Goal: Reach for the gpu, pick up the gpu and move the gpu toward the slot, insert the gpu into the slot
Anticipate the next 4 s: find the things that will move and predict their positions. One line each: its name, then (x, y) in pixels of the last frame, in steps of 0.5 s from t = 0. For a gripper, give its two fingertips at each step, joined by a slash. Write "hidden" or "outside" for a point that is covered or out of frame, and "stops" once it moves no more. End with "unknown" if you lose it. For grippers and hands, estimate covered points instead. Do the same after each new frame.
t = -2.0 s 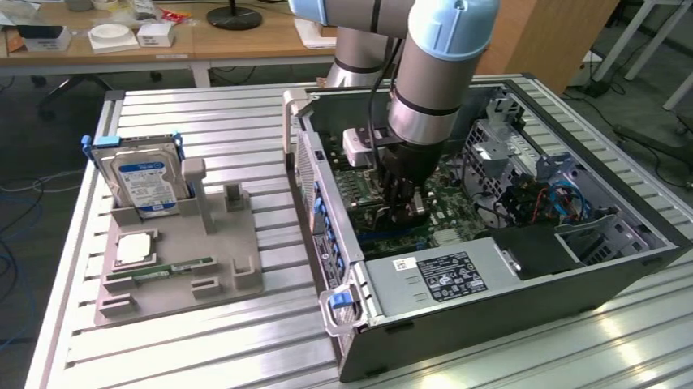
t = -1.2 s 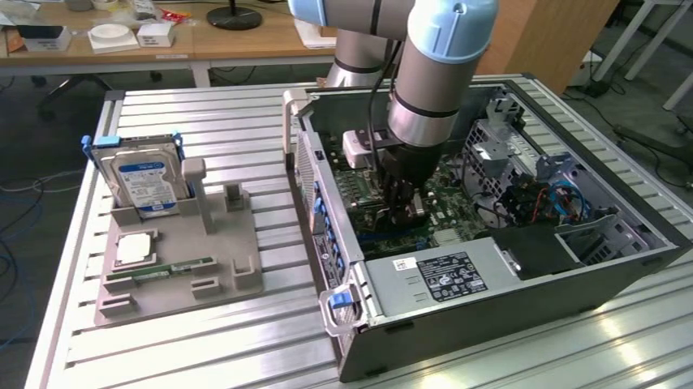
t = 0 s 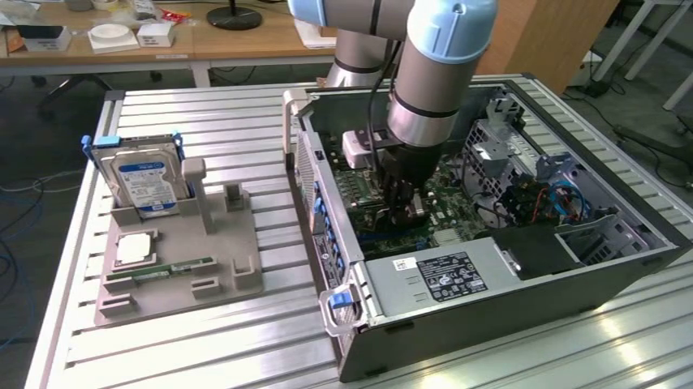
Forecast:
gripper: (387, 219)/(391, 228) (386, 221)/(390, 230) (385, 221)/(389, 230) (385, 222)/(389, 230) (385, 222)/(389, 231) (385, 222)/(388, 231) (386, 216)/(391, 228) (388, 208)/(394, 220) (391, 200)/(396, 213)

